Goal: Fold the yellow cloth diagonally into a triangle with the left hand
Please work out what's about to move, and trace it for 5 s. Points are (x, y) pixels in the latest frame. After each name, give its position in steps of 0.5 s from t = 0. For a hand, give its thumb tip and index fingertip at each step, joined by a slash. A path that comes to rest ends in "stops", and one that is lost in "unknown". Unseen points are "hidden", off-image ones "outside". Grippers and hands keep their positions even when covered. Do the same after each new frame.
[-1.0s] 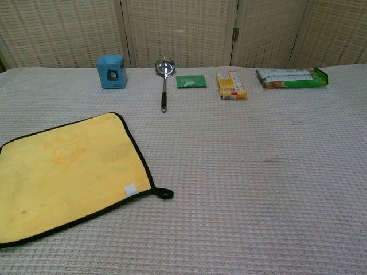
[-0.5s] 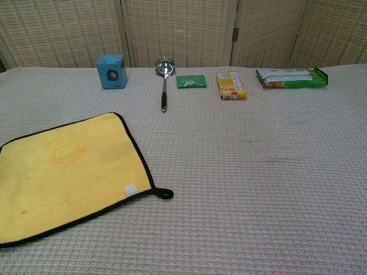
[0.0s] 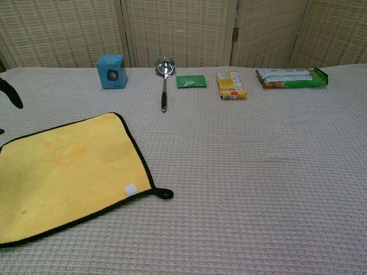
yellow cloth with black trim and dark backing: (65, 175) (65, 175) (65, 175) (65, 175) (65, 175) (65, 175) (65, 175) (65, 174) (62, 179) (55, 189) (53, 192)
left robot hand: (3, 131)/(21, 107) (73, 123)/(85, 110) (92, 111)/(102, 105) (102, 112)/(111, 108) (106, 117)/(114, 109) (108, 121)/(112, 112) (108, 118)/(108, 111) (99, 114)/(97, 107) (64, 134)/(61, 126) (9, 172)/(6, 165) (11, 195)/(9, 187)

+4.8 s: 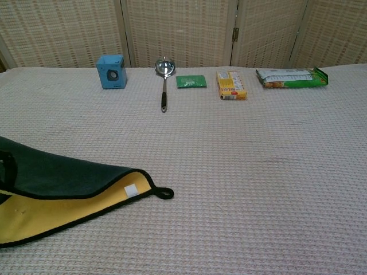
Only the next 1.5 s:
yellow cloth with black trim and dark backing: (53, 191) (53, 193) (52, 195) (51, 198)
left robot hand: (11, 195)/(9, 187) outside (0, 198)/(13, 178) outside

